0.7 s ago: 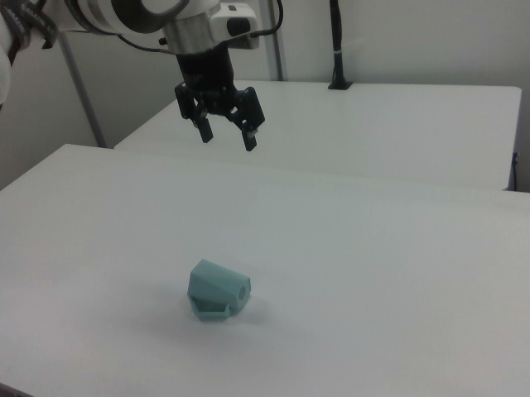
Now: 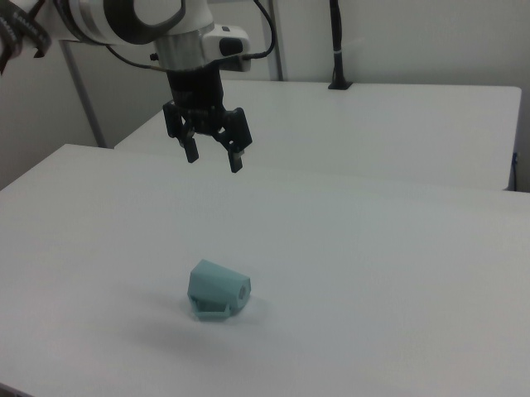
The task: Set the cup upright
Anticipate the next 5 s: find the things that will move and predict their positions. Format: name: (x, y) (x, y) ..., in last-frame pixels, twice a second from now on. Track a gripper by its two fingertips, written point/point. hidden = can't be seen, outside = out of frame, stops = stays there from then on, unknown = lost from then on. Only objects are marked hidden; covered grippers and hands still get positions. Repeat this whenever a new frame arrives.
gripper: (234, 168)/(195, 159) (209, 167)/(173, 161) (166, 166)/(140, 177) (145, 204)/(131, 224) (160, 226)/(151, 251) (183, 236)/(176, 261) (199, 247)/(191, 273) (208, 255)/(202, 277) (215, 265)/(210, 284) (221, 271)/(219, 279) (222, 271)/(221, 275)

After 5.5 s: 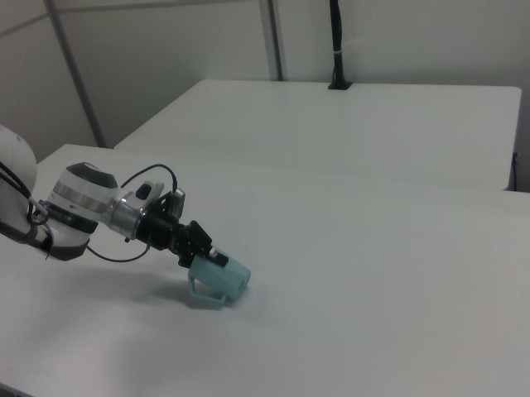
teal cup: (219, 276) (213, 259) (206, 241) (203, 229) (218, 250) (228, 264) stops
gripper: (222, 263)/(221, 266) (219, 239)/(218, 240) (213, 225)/(210, 225) (222, 237)/(219, 235) (239, 265)/(236, 262) (244, 270)/(241, 268) (244, 270)/(242, 268) (245, 273)/(241, 270) (250, 274)/(236, 262) (247, 218)/(221, 200) (238, 147)/(205, 134)

